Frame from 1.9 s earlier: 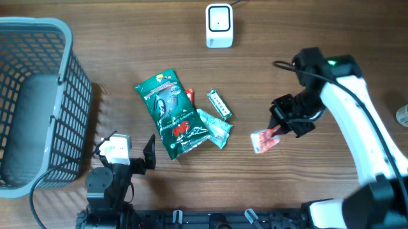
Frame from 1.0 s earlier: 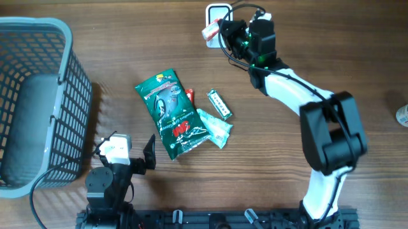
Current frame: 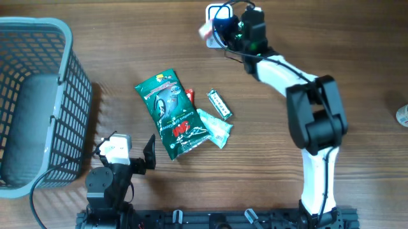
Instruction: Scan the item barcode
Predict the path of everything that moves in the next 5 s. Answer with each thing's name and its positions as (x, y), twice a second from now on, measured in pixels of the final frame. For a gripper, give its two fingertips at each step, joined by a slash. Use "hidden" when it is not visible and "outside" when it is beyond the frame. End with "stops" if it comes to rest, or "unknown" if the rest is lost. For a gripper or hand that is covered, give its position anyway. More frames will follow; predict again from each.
small red and white packet: (207, 29) hidden (402, 113) stops
slim green and white gum pack: (219, 104) (219, 104) (219, 104) (219, 104) (219, 104) (220, 104) (221, 105) (223, 105) (226, 106) (220, 109) (204, 111)
robot's right gripper: (216, 21)/(216, 22) (395, 47)/(396, 48) (404, 83)/outside (305, 58)/(324, 81) (232, 91)/(260, 94) (207, 87)/(232, 81) (207, 96)/(224, 91) (205, 104)/(229, 95) (219, 100)/(230, 94) (211, 102)/(215, 101) (187, 107)/(188, 108)

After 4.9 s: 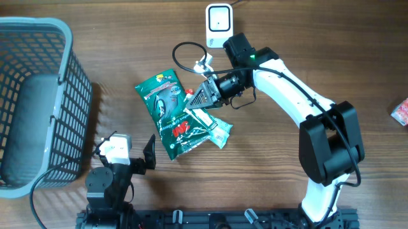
slim green and white gum pack: (201, 116) (219, 90) (232, 50) (228, 17) (217, 23) hidden hidden hidden (395, 89) stops
green 3M gloves bag: (173, 114) (173, 114) (173, 114) (173, 114) (173, 114) (173, 114) (173, 114) (173, 114) (172, 115) (165, 123) (167, 117)
red stick sachet: (189, 113) (189, 113) (189, 113) (189, 113) (189, 113) (189, 113) (189, 113) (189, 113) (190, 114) (192, 125) (194, 132)
robot's right gripper: (188, 107)/(189, 107) (193, 112)/(195, 112) (223, 20)/(227, 18) (210, 19)/(211, 17) (206, 17)/(207, 14) (365, 37)/(368, 35) (363, 66)/(391, 79) (233, 61)/(253, 73) (171, 86)/(193, 81) (170, 106)/(179, 104) (193, 105)/(193, 105)

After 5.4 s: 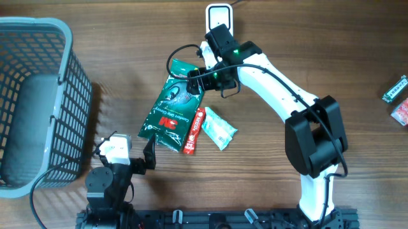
green 3M gloves bag: (174, 106) (173, 106) (172, 109) (206, 113) (216, 111) (218, 113) (208, 113) (226, 114) (246, 108) stops
light teal wipes packet: (218, 128) (218, 128) (218, 128) (225, 131) (228, 132) stops
robot's right gripper: (188, 89)/(213, 84) (171, 87)/(199, 89) (196, 97)/(197, 97) (250, 93)/(251, 93) (255, 95)/(256, 96) (257, 98)/(258, 99) (231, 116)/(231, 116) (252, 110)/(252, 110) (263, 110)/(278, 130) (243, 104)/(269, 116) (267, 82)/(300, 71)

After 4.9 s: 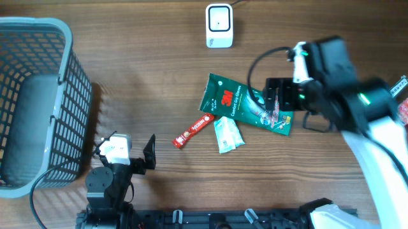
green 3M gloves bag: (247, 104) (247, 104) (247, 104) (248, 102) (266, 85) (268, 84) (268, 84) (270, 86) (267, 88) (261, 89) (252, 89)
robot's right gripper: (266, 90)/(303, 87) (242, 123)/(267, 105) (252, 125)/(275, 106) (249, 129)/(270, 109) (282, 109)/(282, 109) (250, 108)/(273, 97) (266, 99)/(288, 81) (274, 98)/(286, 89) (266, 92)/(266, 92) (299, 61)/(299, 61) (291, 95)/(291, 95)

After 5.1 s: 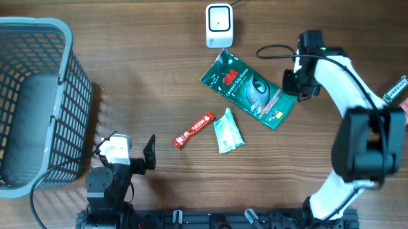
green 3M gloves bag: (249, 89) (249, 89) (246, 94) (241, 101) (212, 70) (200, 64) (200, 86) (207, 82) (219, 60) (219, 77) (260, 41)
light teal wipes packet: (228, 132) (228, 132) (228, 133) (228, 134) (226, 143) stops
robot's right gripper: (291, 92)/(292, 92) (233, 94)/(257, 80) (234, 111)/(255, 95) (238, 113)/(239, 113) (211, 78)/(211, 78) (202, 76)/(202, 76) (193, 84)/(193, 85) (215, 82)/(215, 83) (219, 56)/(219, 57) (214, 64)/(214, 65) (279, 21)/(279, 22)

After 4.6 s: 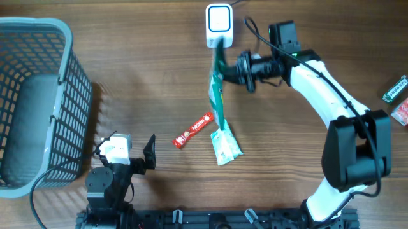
slim green and white gum pack: (395, 89) (395, 89) (395, 89) (395, 89) (395, 89) hidden (400, 101) stops
green 3M gloves bag: (218, 83) (271, 31) (230, 16) (214, 9) (239, 22) (341, 52) (377, 75) (381, 80) stops
robot's right gripper: (219, 79)/(219, 80) (277, 12)/(278, 12) outside outside (237, 1)/(238, 2) (358, 35)/(358, 36) (378, 39)/(397, 63) outside/(391, 32) (261, 54)/(291, 71) (242, 92)/(271, 105) (220, 122)/(238, 121)

